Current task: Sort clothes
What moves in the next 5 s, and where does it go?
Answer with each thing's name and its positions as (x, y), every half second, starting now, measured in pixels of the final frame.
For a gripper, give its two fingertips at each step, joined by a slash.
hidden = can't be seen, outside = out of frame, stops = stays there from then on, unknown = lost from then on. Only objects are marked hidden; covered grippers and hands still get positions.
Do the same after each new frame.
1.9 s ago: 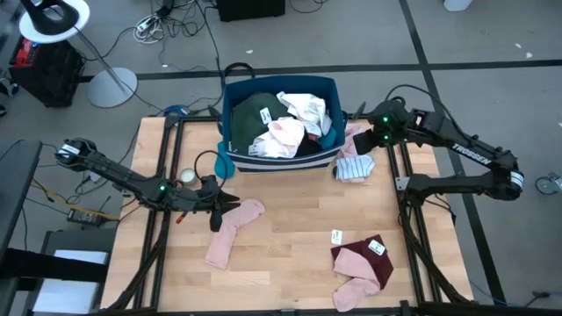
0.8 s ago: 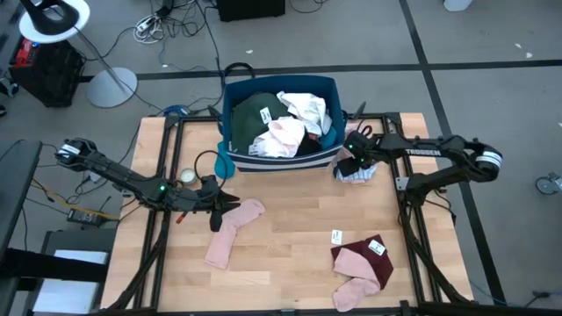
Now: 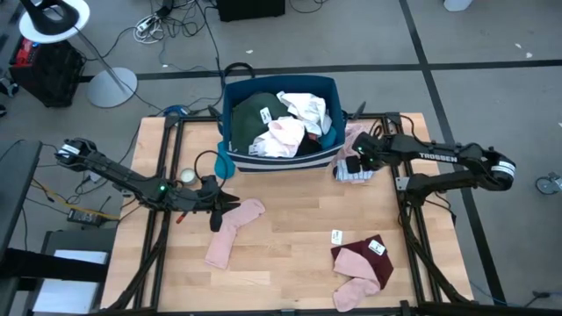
blue and white striped cloth: (354, 169) (354, 169) (354, 170) (354, 170) (354, 169) hidden (336, 113) (325, 122) (313, 132) stops
robot's left gripper: (240, 199)/(241, 205) (240, 199)/(241, 204) (240, 199)/(241, 205) (240, 199)/(241, 204) (240, 199)/(241, 204) (240, 199)/(241, 204) (240, 199)/(241, 204) (240, 199)/(241, 204) (238, 196)/(240, 201) (227, 178)/(230, 180) (224, 174)/(229, 175)
robot's right gripper: (363, 166)/(363, 166) (369, 161)/(372, 161) (364, 166)/(372, 166) (368, 168)/(369, 168) (369, 148)/(369, 148) (370, 106)/(370, 106) (334, 111)/(334, 111) (307, 135)/(310, 133) (312, 128)/(321, 122) (335, 127)/(343, 119) (341, 128)/(350, 120)

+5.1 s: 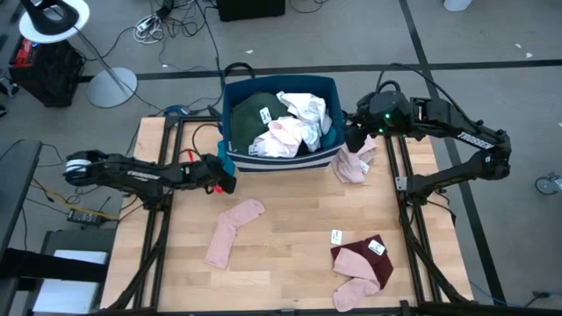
teal sock: (226, 159) (221, 154) (216, 149) (219, 144) (234, 141) (251, 139) (253, 144) stops
light pink underwear: (352, 154) (352, 154) (352, 154) (352, 154) (352, 154) (352, 154) (352, 154) (353, 154) (356, 137) (359, 121) (352, 108)
robot's left gripper: (225, 173)/(230, 175) (232, 181)/(232, 181) (218, 158)/(218, 158) (208, 125)/(208, 125) (230, 99)/(230, 99) (244, 122)/(247, 126) (242, 143)/(247, 150) (228, 173)/(233, 179) (230, 189)/(234, 194) (230, 193)/(234, 198) (230, 195)/(234, 200)
robot's right gripper: (341, 128)/(350, 120) (348, 133)/(357, 126) (368, 130)/(378, 124) (372, 148)/(382, 145) (361, 163)/(370, 162) (359, 166)/(368, 164) (354, 172)/(362, 169) (355, 173)/(356, 173) (365, 159)/(365, 159) (376, 121)/(376, 121) (353, 82)/(353, 82)

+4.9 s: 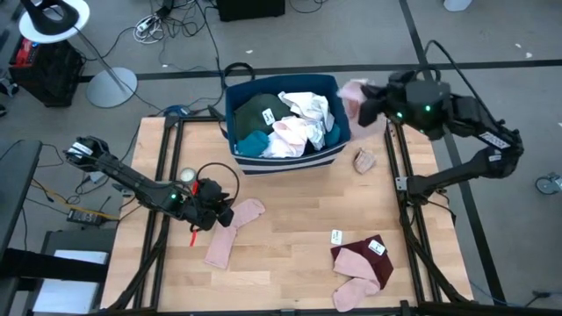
light pink underwear: (361, 108) (318, 107) (304, 126) (302, 134) stops
long pink sock: (231, 230) (231, 230) (231, 230) (231, 230) (231, 230) (231, 230) (231, 231) (231, 231) (250, 201) (257, 149) (261, 126)
robot's left gripper: (230, 195)/(234, 199) (230, 196)/(234, 201) (230, 196)/(234, 201) (231, 196)/(235, 201) (232, 197)/(236, 202) (232, 205)/(235, 211) (232, 214)/(234, 220) (234, 218)/(234, 218) (249, 202)/(249, 202) (254, 138)/(254, 138) (255, 103)/(255, 103)
robot's right gripper: (363, 88)/(363, 88) (315, 83)/(315, 83) (290, 107)/(291, 107) (284, 138)/(287, 135) (283, 137)/(290, 131) (322, 127)/(327, 118) (359, 144)/(364, 135) (366, 165)/(373, 156) (358, 180)/(365, 172) (342, 195)/(347, 188) (347, 190)/(353, 184)

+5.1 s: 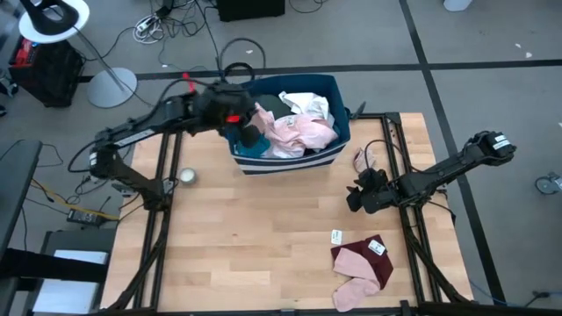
small pink patterned sock: (364, 161) (364, 160) (363, 159) (364, 148) (366, 135) (355, 131) (335, 133) (314, 134) stops
long pink sock: (262, 123) (262, 128) (262, 132) (261, 135) stops
robot's left gripper: (256, 108)/(256, 109) (263, 122)/(266, 128) (264, 124)/(268, 130) (258, 132)/(261, 138) (240, 150)/(243, 158) (242, 189)/(244, 196) (241, 200)/(242, 207) stops
robot's right gripper: (347, 188)/(353, 182) (354, 170)/(362, 167) (361, 165)/(371, 162) (356, 167)/(364, 165) (361, 149)/(361, 149) (365, 125)/(365, 125) (323, 133)/(325, 131) (315, 133)/(321, 125) (342, 172)/(345, 164) (347, 218)/(352, 211) (349, 252)/(352, 243)

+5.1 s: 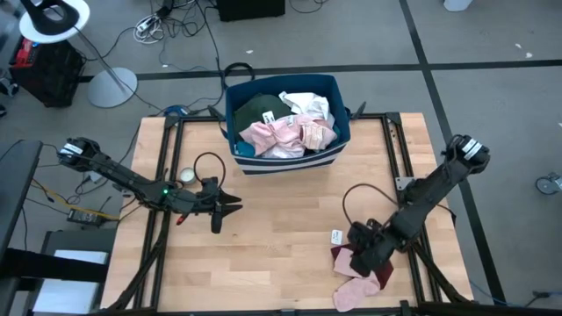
long pink sock: (357, 280) (357, 280) (357, 255) (343, 228) (326, 217) (325, 223) (325, 223) (325, 223) (324, 223) (317, 217) (298, 190)
maroon underwear: (365, 260) (365, 261) (361, 244) (344, 224) (324, 215) (326, 212) (326, 212) (326, 212) (325, 212) (323, 211) (320, 208)
robot's right gripper: (351, 257)/(355, 248) (352, 261)/(354, 258) (360, 241)/(361, 240) (348, 218)/(348, 217) (318, 202)/(319, 200) (302, 193)/(302, 192) (320, 207)/(320, 207) (342, 232)/(342, 231) (335, 234)/(338, 225) (325, 213)/(325, 211) (299, 190)/(299, 190)

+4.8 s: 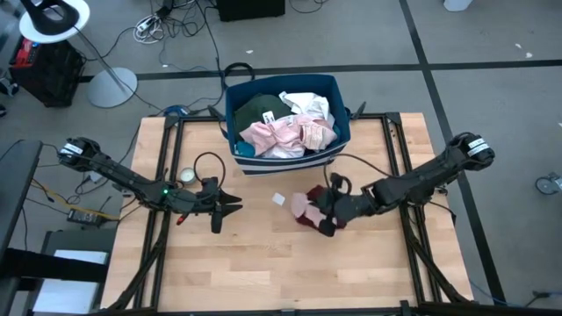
long pink sock: (308, 209) (284, 162) (286, 120) (274, 131) stops
maroon underwear: (321, 208) (319, 208) (319, 208) (319, 208) (319, 208) (319, 208) (319, 208) (317, 207) (309, 204) (300, 203) (295, 198)
robot's left gripper: (242, 200)/(243, 206) (242, 200)/(243, 206) (241, 198)/(243, 205) (241, 198)/(243, 204) (241, 199)/(242, 205) (241, 199)/(242, 205) (241, 197)/(242, 203) (241, 197)/(242, 203) (239, 196)/(240, 203) (234, 185)/(235, 192) (223, 186)/(223, 194)
robot's right gripper: (309, 203)/(309, 202) (292, 150)/(292, 150) (293, 100)/(293, 100) (276, 127)/(279, 124) (286, 119)/(293, 111) (318, 152)/(323, 142) (337, 198)/(342, 189) (327, 214)/(331, 205) (309, 211)/(314, 203) (302, 211)/(305, 204) (298, 201)/(299, 200)

